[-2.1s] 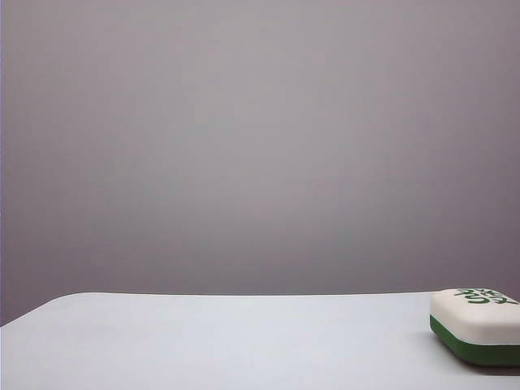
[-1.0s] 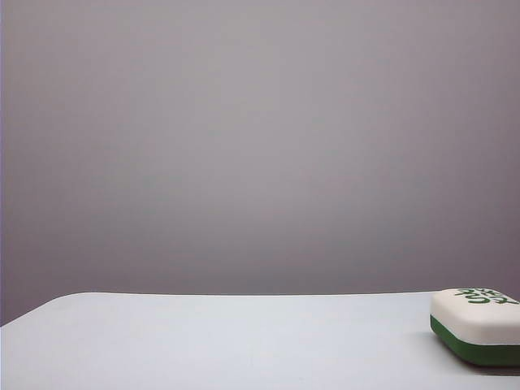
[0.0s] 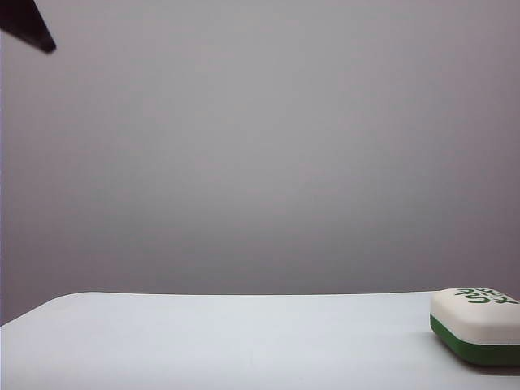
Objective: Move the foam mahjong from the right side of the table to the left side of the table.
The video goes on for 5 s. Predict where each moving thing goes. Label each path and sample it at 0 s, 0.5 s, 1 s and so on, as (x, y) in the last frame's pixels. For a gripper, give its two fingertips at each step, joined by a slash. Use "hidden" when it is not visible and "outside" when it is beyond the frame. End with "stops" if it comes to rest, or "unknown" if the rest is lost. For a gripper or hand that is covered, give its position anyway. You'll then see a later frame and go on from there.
white and green foam mahjong tile: (487, 327) (487, 327) (454, 329) (402, 333) (348, 336) (292, 340) (232, 343) (210, 347) (180, 340) (146, 338) (110, 336)
robot's left gripper: (58, 59)/(58, 59) (66, 99)/(66, 99) (67, 98)/(67, 98) (57, 107)/(57, 107) (33, 122)/(33, 122) (30, 126)/(30, 126) outside outside outside outside outside
robot's right gripper: outside outside (505, 318)/(505, 318) (460, 329)/(460, 329) (393, 336)/(393, 336) (326, 333)/(326, 333) (287, 338)/(287, 338) (248, 372)/(248, 372) (232, 350)/(232, 350) (175, 339)/(175, 339) (150, 346)/(150, 346)

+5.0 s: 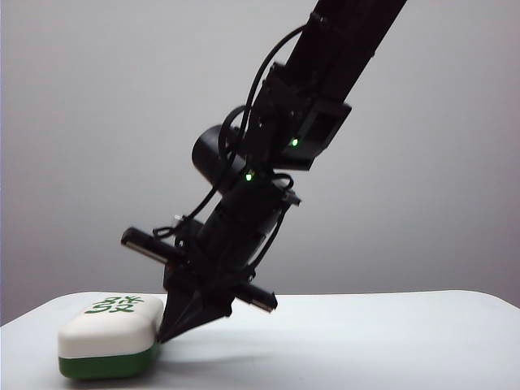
white and green foam mahjong tile: (111, 336) (90, 334) (70, 332) stops
robot's right gripper: (152, 342)/(152, 342) (126, 351)/(126, 351) (96, 337)/(96, 337) (146, 311)/(146, 311) (224, 159)/(224, 159) (315, 94)/(315, 94) (442, 32)/(442, 32) outside outside outside outside

